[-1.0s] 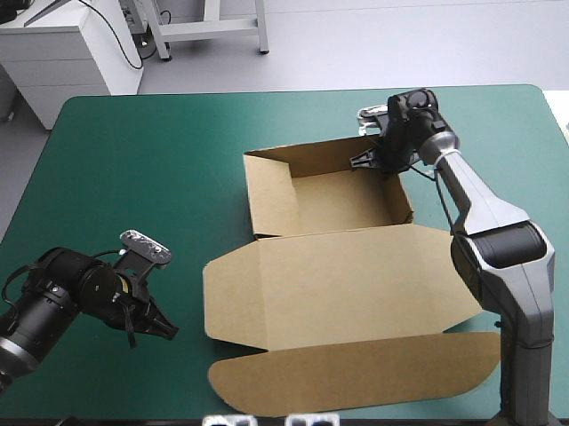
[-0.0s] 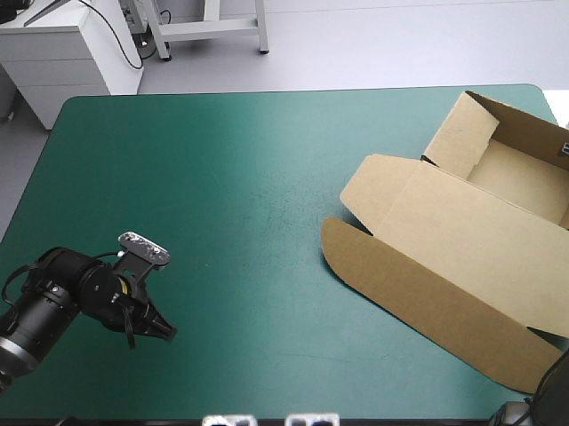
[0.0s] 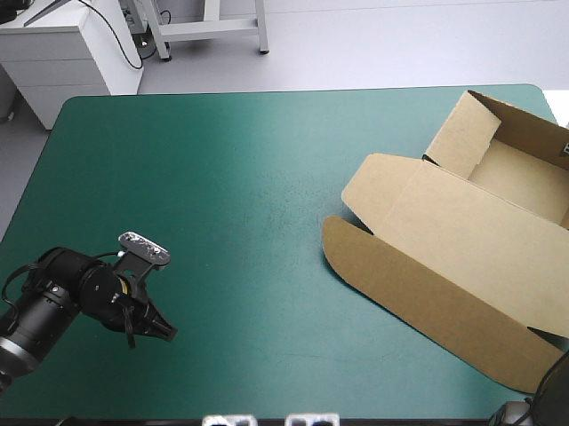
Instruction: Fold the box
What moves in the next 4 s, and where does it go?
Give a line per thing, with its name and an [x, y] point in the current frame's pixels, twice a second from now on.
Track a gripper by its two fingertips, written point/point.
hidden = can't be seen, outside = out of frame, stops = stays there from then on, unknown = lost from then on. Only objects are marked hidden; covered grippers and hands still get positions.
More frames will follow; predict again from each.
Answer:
left gripper: [172, 340]/[176, 332] [169, 339]/[173, 331] [170, 336]/[175, 328] [176, 333]/[181, 324] [183, 329]/[187, 320] [187, 322]/[192, 312] [187, 324]/[193, 314] [175, 358]/[181, 347] [166, 383]/[172, 370]
right gripper: outside [567, 182]/[567, 180] [556, 170]/[567, 165] outside outside outside [441, 243]/[439, 230] [438, 322]/[434, 308] [436, 378]/[429, 363]

